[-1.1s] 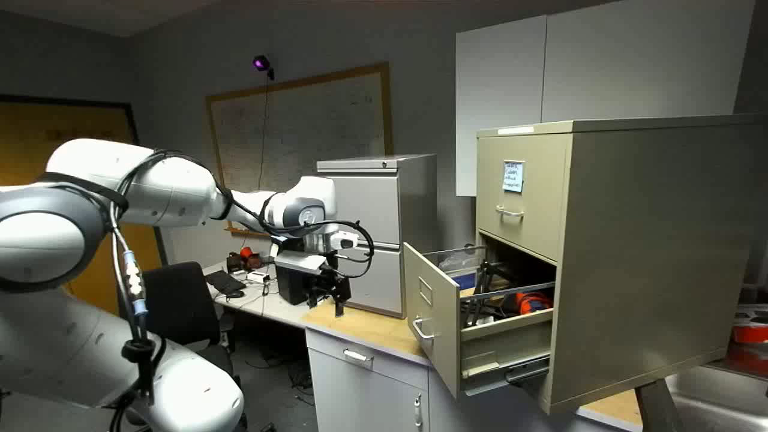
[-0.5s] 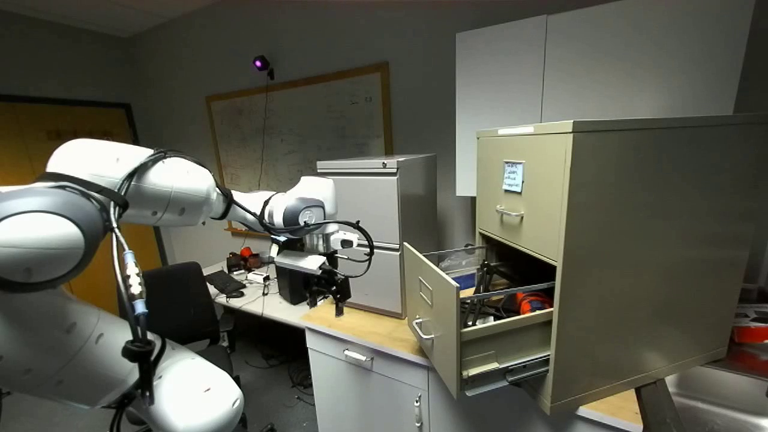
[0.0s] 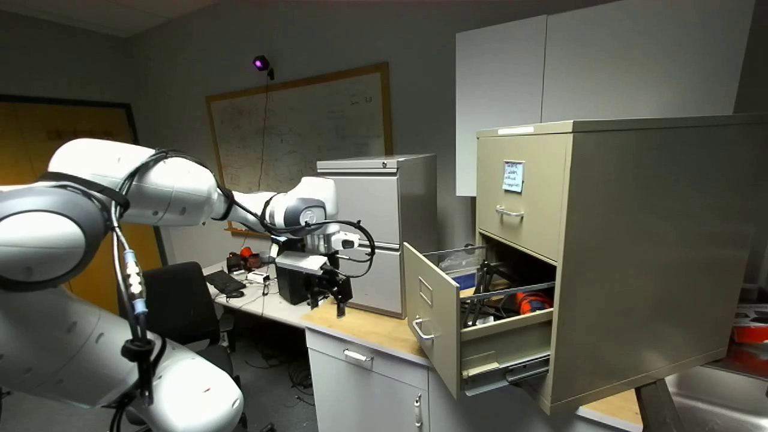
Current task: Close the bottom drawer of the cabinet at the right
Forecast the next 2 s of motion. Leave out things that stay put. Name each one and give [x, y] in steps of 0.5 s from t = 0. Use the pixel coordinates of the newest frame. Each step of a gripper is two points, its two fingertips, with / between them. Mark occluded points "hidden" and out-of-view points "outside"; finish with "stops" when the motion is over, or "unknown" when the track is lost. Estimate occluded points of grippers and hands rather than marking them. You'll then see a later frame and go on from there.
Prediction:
gripper: [342, 315]/[317, 307] [357, 306]/[330, 306] [363, 310]/[352, 314] [372, 312]/[372, 312] [401, 287]/[400, 287]

